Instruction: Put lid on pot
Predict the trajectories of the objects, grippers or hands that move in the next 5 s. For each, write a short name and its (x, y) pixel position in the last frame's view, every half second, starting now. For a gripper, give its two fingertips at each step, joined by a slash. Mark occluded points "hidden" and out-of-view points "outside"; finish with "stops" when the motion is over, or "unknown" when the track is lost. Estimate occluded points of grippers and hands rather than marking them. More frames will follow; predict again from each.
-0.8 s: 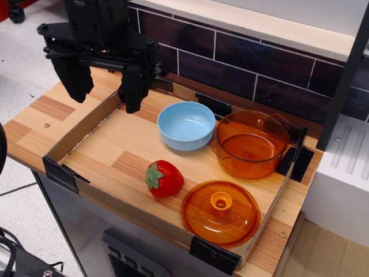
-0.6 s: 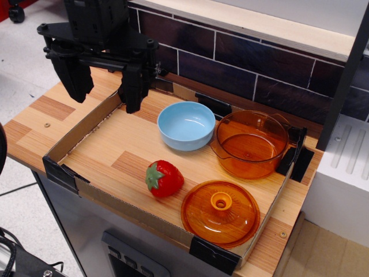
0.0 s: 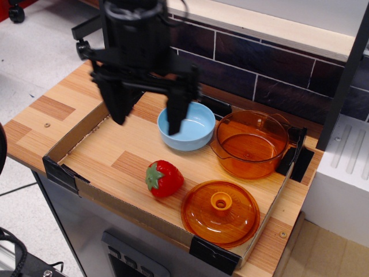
orange transparent lid: (220, 213) (220, 213) (220, 213) (220, 213) (222, 211) (224, 208) (220, 209) (225, 191) (242, 164) (251, 148) (252, 134)
black robot gripper: (120, 123)/(173, 134) (164, 163)/(217, 178) (193, 197)/(245, 215) (198, 219)/(249, 236) (200, 216)/(247, 232) (205, 211)/(242, 223) (200, 214)/(229, 223) (205, 196)/(232, 203) (223, 168)/(252, 173) (237, 152)/(264, 155) (239, 138)/(265, 140)

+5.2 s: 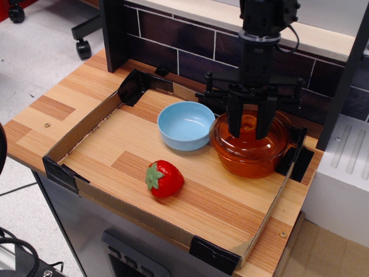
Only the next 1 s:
black robot gripper: (235, 137)/(260, 138) (237, 132)/(262, 135) (235, 130)/(268, 133)

